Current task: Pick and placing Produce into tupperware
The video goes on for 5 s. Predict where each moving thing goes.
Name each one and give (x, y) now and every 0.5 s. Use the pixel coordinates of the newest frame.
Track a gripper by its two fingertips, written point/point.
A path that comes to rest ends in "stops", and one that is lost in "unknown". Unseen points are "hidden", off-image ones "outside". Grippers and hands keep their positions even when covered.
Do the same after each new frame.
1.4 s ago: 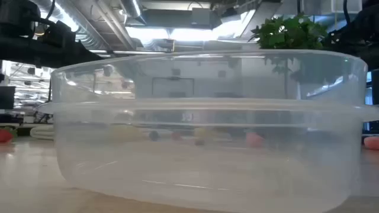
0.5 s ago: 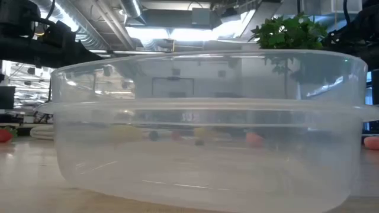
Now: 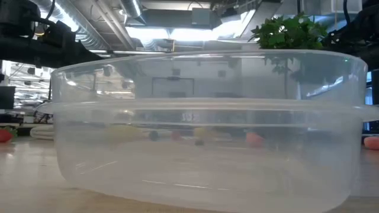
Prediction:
robot's left gripper: (104, 68)/(107, 62) (104, 68)/(107, 62) (104, 68)/(107, 62) (104, 68)/(107, 62) (104, 68)/(107, 62) (102, 68)/(107, 63) (103, 71)/(107, 65) (109, 77)/(115, 72) (109, 81)/(116, 75) (108, 83)/(115, 77) (107, 87)/(114, 82)
robot's right gripper: (292, 78)/(297, 81) (292, 78)/(297, 81) (292, 78)/(297, 81) (292, 78)/(297, 81) (292, 78)/(297, 81) (292, 78)/(297, 81) (290, 70)/(294, 75) (286, 55)/(282, 64) (268, 70)/(263, 77) (255, 98)/(249, 102) (253, 128)/(251, 131)

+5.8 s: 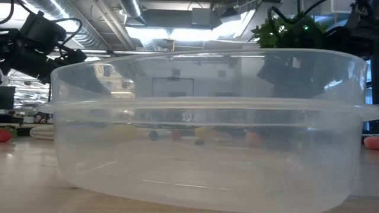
pinkish red toy fruit: (255, 140) (255, 140) (255, 140) (255, 140) (255, 140) (255, 140) (233, 112) (204, 63) (205, 80) (215, 109) (238, 124)
robot's left gripper: (103, 98)/(110, 95) (103, 98)/(110, 95) (103, 98)/(110, 95) (103, 98)/(110, 95) (103, 98)/(110, 95) (103, 98)/(110, 95) (103, 98)/(110, 95) (101, 101)/(109, 98) (99, 105)/(107, 102) stops
robot's right gripper: (252, 129)/(247, 129) (252, 147)/(248, 145) (252, 152)/(249, 150) (255, 155)/(252, 153) (255, 155)/(253, 154) (254, 154)/(253, 154) (223, 112)/(221, 113) (195, 47)/(192, 53) (167, 51)/(161, 64) (218, 122)/(210, 129) (230, 133)/(221, 139)

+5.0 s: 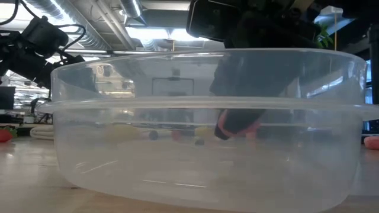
pinkish red toy fruit: (238, 124) (241, 134) (245, 143) (253, 147) stops
robot's right gripper: (230, 133)/(221, 139) (230, 133)/(221, 139) (234, 130)/(219, 141) (211, 66)/(195, 88) (206, 36)/(196, 47) (200, 76)/(194, 82) (194, 111)/(189, 112) (199, 119)/(195, 120) (196, 134)/(192, 134) (197, 135)/(193, 135) (195, 145)/(192, 144)

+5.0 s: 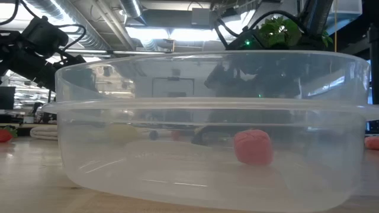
small dark blueberry: (200, 142) (200, 142) (200, 142) (193, 105) (183, 53) (178, 53) (181, 101) (190, 134) (195, 135) (197, 139) (199, 144)
robot's right gripper: (195, 145)/(192, 144) (196, 147)/(194, 146) (195, 147)/(195, 146) (189, 104)/(188, 106) (183, 46)/(180, 48) (179, 38)/(175, 44) (184, 120)/(181, 121) (191, 138)/(188, 139) (193, 137)/(187, 139) (179, 91)/(172, 102) (199, 14)/(196, 23)

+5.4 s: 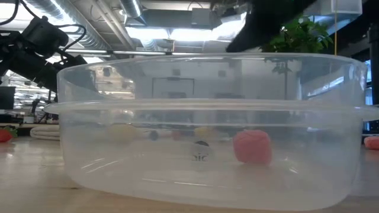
dark cherry with green stem: (236, 134) (236, 134) (236, 134) (236, 134) (236, 134) (236, 134) (236, 134) (236, 134) (232, 130) (203, 98) (186, 52)
robot's right gripper: (227, 56)/(229, 58) (225, 90)/(228, 90) (218, 84)/(224, 85) (215, 125)/(222, 125) (214, 140)/(221, 138) (215, 140)/(221, 139) (217, 140)/(220, 140) (217, 140)/(220, 140) (208, 133)/(211, 133) (187, 101)/(188, 102) (178, 41)/(177, 51)

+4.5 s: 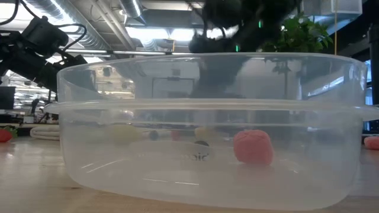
dark cherry with green stem: (203, 98) (186, 52) (178, 68) (183, 106) (184, 114) (110, 150) (94, 154) stops
robot's right gripper: (187, 101)/(188, 102) (178, 41)/(177, 51) (176, 106)/(173, 113) (182, 118)/(177, 126) (182, 118)/(177, 126) (182, 118)/(176, 127) (190, 9)/(188, 24) (236, 67)/(237, 68) (248, 102)/(252, 102) (247, 118)/(253, 119) (248, 130)/(253, 130)

